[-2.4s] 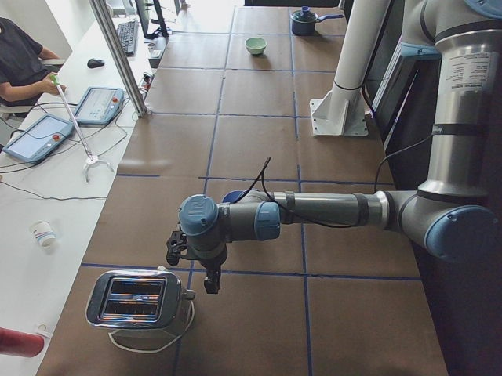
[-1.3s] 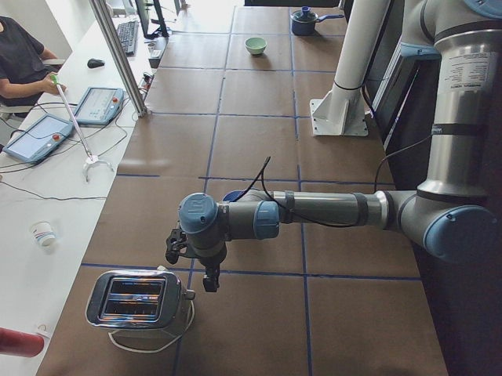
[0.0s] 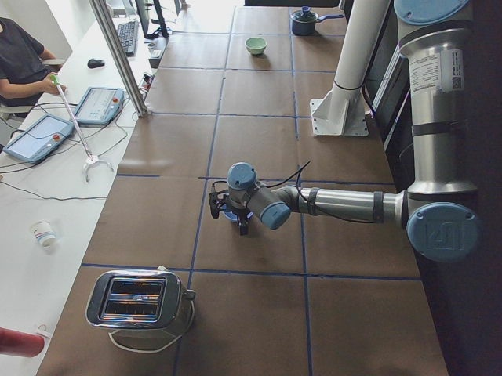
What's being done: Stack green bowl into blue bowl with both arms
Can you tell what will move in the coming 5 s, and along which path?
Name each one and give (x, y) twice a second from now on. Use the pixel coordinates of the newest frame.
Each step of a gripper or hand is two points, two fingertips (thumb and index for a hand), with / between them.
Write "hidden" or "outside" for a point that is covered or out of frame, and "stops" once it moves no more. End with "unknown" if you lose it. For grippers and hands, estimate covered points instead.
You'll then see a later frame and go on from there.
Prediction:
blue bowl: (238, 208) (237, 209) (236, 201) (231, 170) (235, 143) (241, 118) (245, 107) stops
human hand on the left: (56, 78)/(65, 87) (56, 77)/(64, 87) (55, 76)/(62, 84) (53, 74)/(57, 78) (48, 78)/(51, 82) (43, 83)/(45, 89) outside outside outside outside outside
robot's left gripper: (243, 231)/(241, 210) (244, 230)/(242, 212) (243, 223)/(242, 216) (241, 185)/(241, 185) (241, 133)/(240, 132) (251, 115)/(251, 114) (252, 116)/(252, 115) (253, 117)/(247, 105) (253, 113)/(248, 99) (254, 118)/(250, 103) (253, 120)/(249, 105)
robot's right gripper: (252, 1)/outside (253, 1)/outside (252, 1)/outside (252, 0)/outside (252, 0)/outside (252, 0)/outside outside outside (251, 2)/outside (254, 17)/(255, 13) (256, 34)/(258, 30)

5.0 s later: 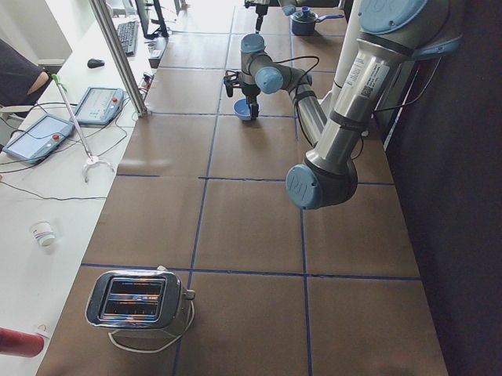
green bowl: (256, 45) (256, 45) (256, 45) (248, 43) (239, 47) (231, 56) (236, 75) (241, 86) (245, 92) (247, 97) (247, 100)
robot's left gripper: (253, 120)/(249, 105) (252, 120)/(248, 105) (252, 121)/(248, 105) (252, 122)/(248, 107) (249, 127)/(245, 112) (239, 142)/(236, 128) (227, 165)/(228, 150) (225, 177)/(227, 160) stops
robot's right gripper: (256, 35)/(258, 31) (257, 42)/(258, 37) (255, 43)/(256, 41) (252, 41)/(252, 41) (242, 42)/(242, 42) (233, 53)/(233, 53) (236, 73)/(236, 73) (243, 87)/(244, 86) (246, 89)/(246, 89) stops

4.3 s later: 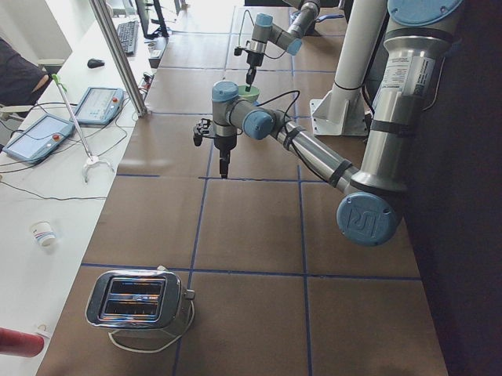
green bowl: (247, 96) (247, 99) (247, 103) stops
robot's left gripper: (225, 178)/(227, 161) (225, 178)/(227, 161) (225, 178)/(228, 161) (219, 186)/(223, 168) (204, 223)/(212, 201) (199, 255)/(208, 229) (204, 259)/(212, 232) (206, 262)/(214, 235) (206, 262)/(213, 235) (208, 265)/(215, 238) (213, 271)/(220, 244)
robot's right gripper: (247, 91)/(247, 91) (247, 93)/(248, 92) (243, 89)/(247, 86) (236, 71)/(237, 65) (234, 40)/(232, 34) (239, 17)/(235, 10) (246, 6)/outside (242, 8)/(240, 2) (246, 2)/outside outside outside

